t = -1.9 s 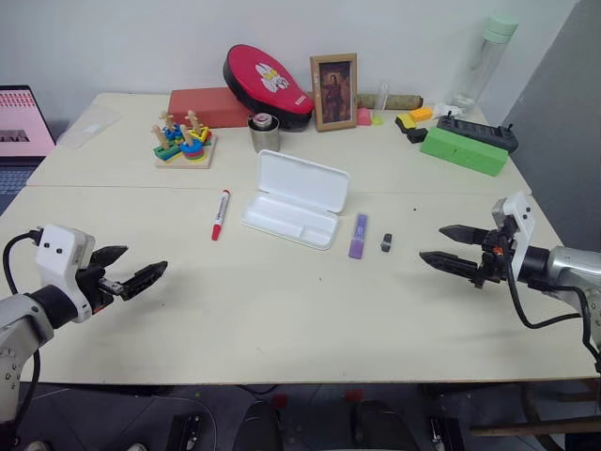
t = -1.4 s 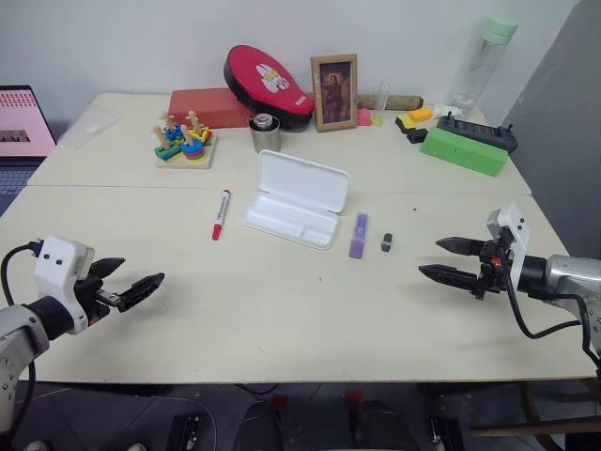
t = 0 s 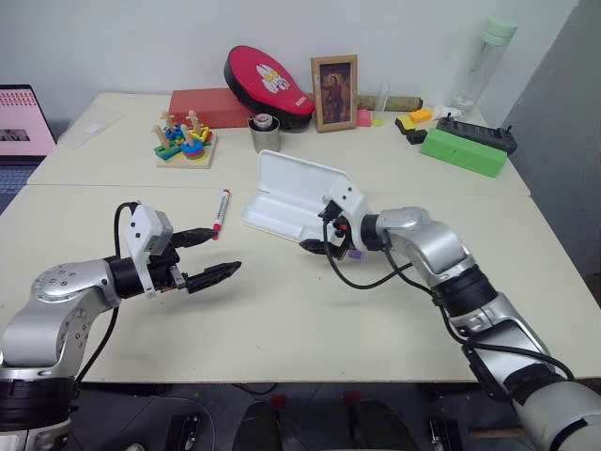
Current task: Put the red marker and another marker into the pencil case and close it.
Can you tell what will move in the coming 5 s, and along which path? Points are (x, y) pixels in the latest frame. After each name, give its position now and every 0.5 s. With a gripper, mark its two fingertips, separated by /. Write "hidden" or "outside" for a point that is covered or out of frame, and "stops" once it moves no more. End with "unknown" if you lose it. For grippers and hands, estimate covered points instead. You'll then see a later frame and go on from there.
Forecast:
white pencil case: (296, 199) (296, 199) (296, 199) (289, 213) (275, 251) (275, 260) stops
left gripper: (218, 232)/(241, 262) (226, 226)/(250, 255) (231, 220)/(254, 249) (218, 234)/(243, 263) (206, 253)/(231, 283) (205, 253)/(231, 283) (207, 250)/(233, 279) (185, 199)/(220, 216) (183, 200)/(220, 205) (193, 219)/(224, 222) (209, 225)/(221, 227)
right gripper: (318, 214)/(299, 243) (314, 222)/(296, 247) (309, 230)/(299, 245) (307, 251)/(303, 259) (304, 289)/(302, 296) (304, 296)/(302, 304) (294, 284)/(295, 308) (290, 241)/(287, 285) (302, 182)/(288, 223) (304, 162)/(286, 201) (301, 156)/(282, 197)

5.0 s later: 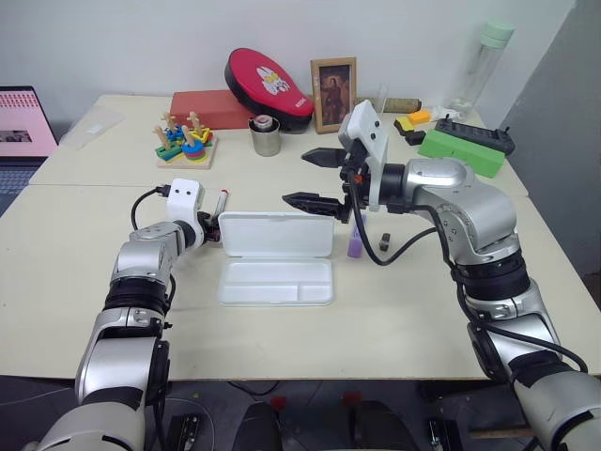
red and white marker: (219, 214) (218, 212) (265, 219) (277, 246) (279, 267) (278, 270) (277, 274) stops
purple highlighter: (358, 236) (358, 236) (358, 236) (358, 236) (358, 236) (358, 236) (358, 236) (358, 236) (355, 235) (354, 224) (348, 191)
left gripper: (209, 225)/(221, 227) (208, 222)/(220, 225) (255, 219)/(261, 228) (271, 241)/(275, 252) (275, 262)/(278, 273) (275, 258)/(278, 273) (276, 234)/(289, 263) (284, 210)/(305, 243) (289, 197)/(314, 229) (288, 194)/(314, 226) (266, 210)/(293, 240)
right gripper: (301, 156)/(282, 197) (300, 155)/(281, 197) (321, 159)/(308, 207) (337, 186)/(324, 232) (344, 205)/(332, 248) (347, 206)/(333, 246) (362, 209)/(338, 235) (369, 225)/(341, 236) (364, 235)/(342, 240) (359, 227)/(347, 232) (353, 193)/(342, 201)

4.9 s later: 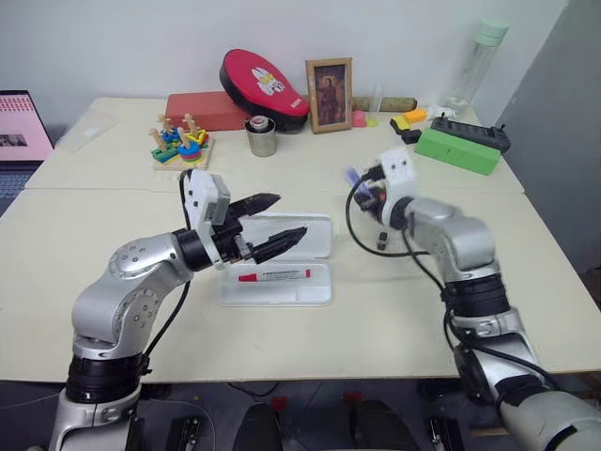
purple highlighter: (362, 188) (294, 206) (260, 274) (256, 291) stops
small black and grey eraser: (385, 242) (385, 242) (385, 242) (385, 242) hidden (385, 242) (385, 242) (381, 242) (357, 241) (325, 266) (310, 286)
left gripper: (281, 196)/(307, 227) (208, 264)/(236, 289) (176, 296)/(208, 321) (177, 289)/(211, 313) (191, 277)/(223, 303) (266, 232)/(292, 262) (308, 213)/(332, 243) (305, 210)/(329, 240) (277, 237)/(299, 267) (250, 262)/(271, 295) (239, 268)/(262, 300)
right gripper: (366, 191)/(355, 196) (301, 201)/(292, 220) (266, 269)/(261, 286) (259, 284)/(254, 297) (257, 254)/(247, 292) (344, 228)/(320, 254) (386, 234)/(356, 245) (386, 239)/(370, 244) (355, 237)/(349, 243) (319, 260)/(316, 267) (307, 272)/(303, 291)

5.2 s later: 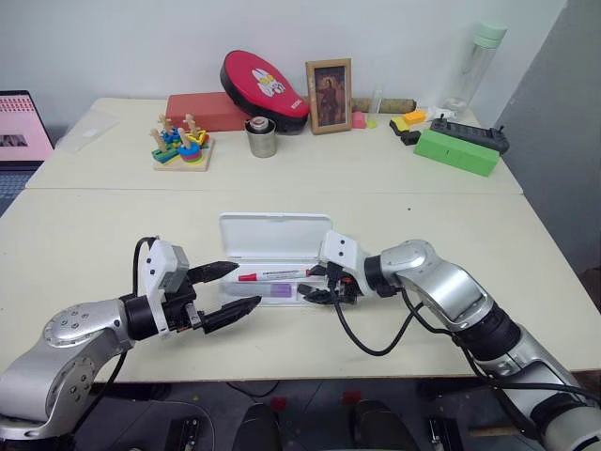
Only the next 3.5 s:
white pencil case: (275, 259) (275, 259) (274, 266) (273, 274) (272, 282) stops
left gripper: (239, 265)/(262, 297) (235, 245)/(261, 272) (221, 241)/(249, 265) (212, 243)/(239, 267) (203, 246)/(230, 270) (201, 256)/(227, 280) (176, 226)/(210, 238) (162, 218)/(199, 229)
right gripper: (308, 272)/(303, 298) (292, 213)/(283, 259) (289, 208)/(280, 241) (286, 229)/(280, 248) (283, 251)/(280, 256) (291, 268)/(289, 274) (338, 208)/(329, 220) (372, 200)/(347, 225)

